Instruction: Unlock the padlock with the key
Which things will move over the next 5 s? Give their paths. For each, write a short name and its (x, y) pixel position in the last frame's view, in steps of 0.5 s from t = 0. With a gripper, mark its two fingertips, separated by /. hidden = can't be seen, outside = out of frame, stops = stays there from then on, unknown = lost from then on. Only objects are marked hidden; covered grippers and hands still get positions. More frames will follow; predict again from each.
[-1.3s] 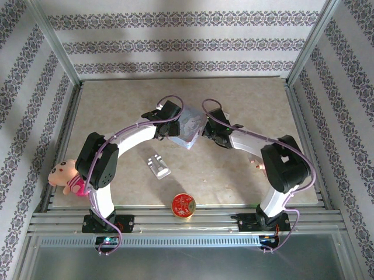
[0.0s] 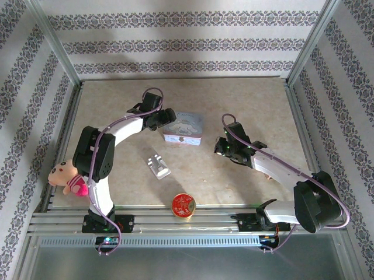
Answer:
small silver key: hidden hidden hidden (217, 144) (216, 146) (219, 145) (223, 145) stops
robot's left gripper: (160, 123)/(172, 118) (158, 125)/(173, 117) (163, 135)/(178, 125) (171, 135)/(184, 125) (160, 132)/(174, 122) (140, 140)/(154, 129) (131, 140)/(145, 128) (128, 141)/(142, 129) (112, 137)/(129, 126) (98, 137)/(118, 131) (105, 132)/(126, 132)
robot's right gripper: (219, 147)/(219, 147) (218, 147)/(218, 147) (218, 149)/(219, 149) (218, 150)/(218, 150) (217, 151)/(217, 151) (220, 156)/(220, 156) (223, 148)/(224, 149) (226, 148)/(232, 149) (234, 138)/(249, 141) (248, 136)/(270, 142) (252, 134)/(274, 138)

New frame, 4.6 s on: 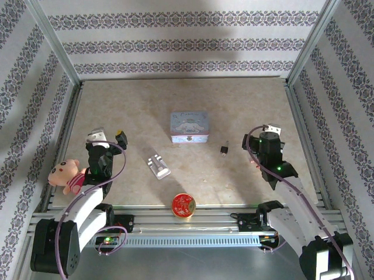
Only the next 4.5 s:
robot's left gripper: (98, 136)/(118, 131) (106, 132)/(128, 132) (118, 134)/(137, 137) (114, 127)/(133, 129) (114, 127)/(133, 129) (114, 127)/(133, 129) stops
robot's right gripper: (250, 136)/(272, 141) (252, 133)/(275, 137) (254, 136)/(277, 140) (257, 136)/(278, 140) (253, 133)/(273, 136) (249, 130)/(269, 134) (241, 124)/(261, 124) (244, 129)/(264, 129) stops

